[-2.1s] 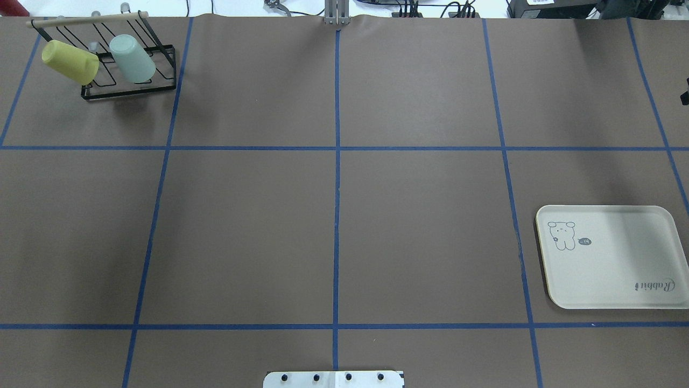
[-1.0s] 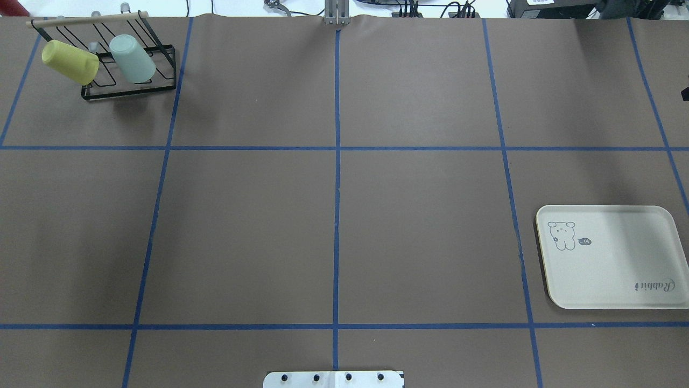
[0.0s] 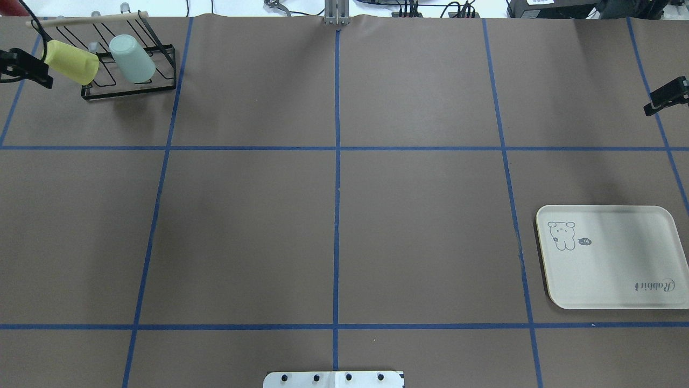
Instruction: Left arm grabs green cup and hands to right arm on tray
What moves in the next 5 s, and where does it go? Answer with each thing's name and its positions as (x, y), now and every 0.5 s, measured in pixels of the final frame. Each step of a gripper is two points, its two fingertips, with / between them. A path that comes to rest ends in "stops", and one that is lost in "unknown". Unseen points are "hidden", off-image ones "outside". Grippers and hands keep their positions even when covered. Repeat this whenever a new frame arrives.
pale green cup: (132, 58) (132, 58) (132, 58) (132, 58) (132, 58) (132, 58) (132, 58) (125, 48) (111, 29) (127, 28) (232, 73)
left gripper: (47, 69)/(51, 86) (107, 41)/(101, 61) (135, 36)/(116, 54) (141, 40)/(114, 54) (141, 41)/(113, 53) (140, 41)/(113, 53) (138, 41)/(113, 53) (131, 31)/(105, 43) (118, 12)/(90, 25) (135, 12)/(102, 25) (237, 54)/(208, 77)
right gripper: (645, 109)/(649, 114) (640, 111)/(645, 116) (635, 113)/(641, 119) (633, 114)/(639, 120) (633, 115)/(639, 120) (632, 115)/(638, 121) (630, 116)/(638, 122) (628, 117)/(636, 122) (624, 118)/(632, 122) (583, 114)/(622, 112) (522, 101)/(562, 104)

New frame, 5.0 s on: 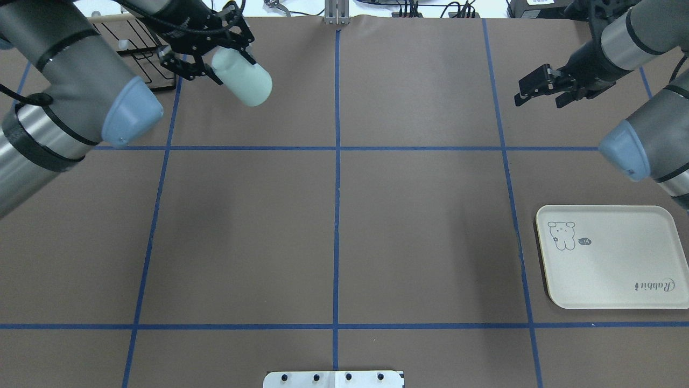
pale green cup: (242, 78) (299, 88) (334, 75) (358, 88) (352, 106) (360, 108) (361, 120) (365, 139) (378, 150) (385, 152) (389, 153)
left gripper: (247, 58)/(219, 82) (305, 67)/(277, 100) (338, 50)/(314, 95) (359, 58)/(338, 113) (350, 73)/(332, 131) (356, 75)/(342, 136) (355, 87)/(346, 149) (358, 107)/(351, 168) (370, 118)/(364, 179) (376, 121)/(371, 183) (377, 120)/(370, 188)
right gripper: (516, 100)/(557, 103) (465, 92)/(500, 110) (436, 91)/(456, 125) (413, 107)/(417, 151) (421, 105)/(410, 156) (419, 124)/(404, 170) (412, 132)/(398, 175) (407, 132)/(394, 174) (405, 137)/(392, 178) (403, 154)/(392, 181) (405, 172)/(401, 182)

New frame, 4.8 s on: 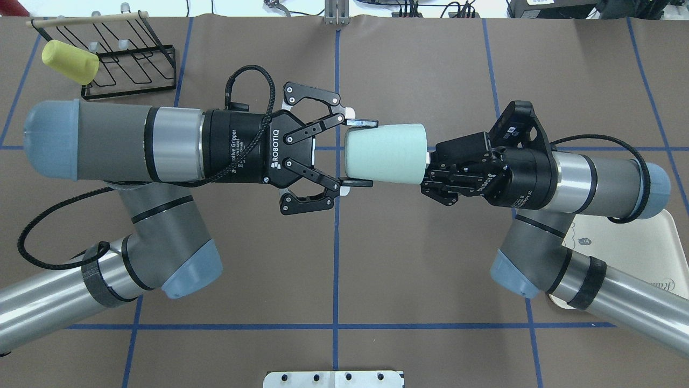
pale green cup: (386, 153) (391, 152) (419, 155) (442, 149) (456, 136) (473, 131) (506, 141) (553, 174) (600, 207) (615, 225) (626, 240)
left gripper: (378, 123)/(372, 184) (375, 116)/(368, 192) (364, 107)/(357, 186) (354, 97)/(347, 176) (349, 90)/(341, 165) (349, 94)/(336, 164) (342, 98)/(321, 159) (324, 93)/(295, 144) (306, 89)/(269, 129) (299, 88)/(261, 126) (295, 87)/(255, 124)
right gripper: (403, 170)/(398, 181) (407, 173)/(404, 183) (435, 176)/(432, 186) (457, 167)/(456, 176) (470, 147)/(471, 155) (489, 137)/(491, 144) (520, 144)/(524, 151) (567, 174)/(572, 181) (615, 204)/(620, 210) (628, 220)/(634, 227) (636, 234)/(643, 240)

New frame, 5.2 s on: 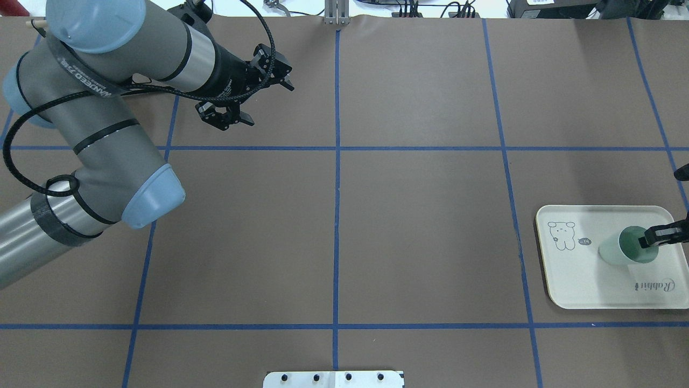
left gripper: (293, 87)/(253, 123) (272, 95)/(227, 123) (216, 115)/(162, 125) (85, 136)/(32, 131) outside outside outside outside outside outside outside
right gripper: (639, 239)/(646, 246) (641, 223)/(647, 230) (645, 194)/(651, 201) (657, 153)/(660, 162) (663, 146)/(666, 154) (669, 142)/(672, 150) (673, 142)/(676, 151) outside outside outside outside

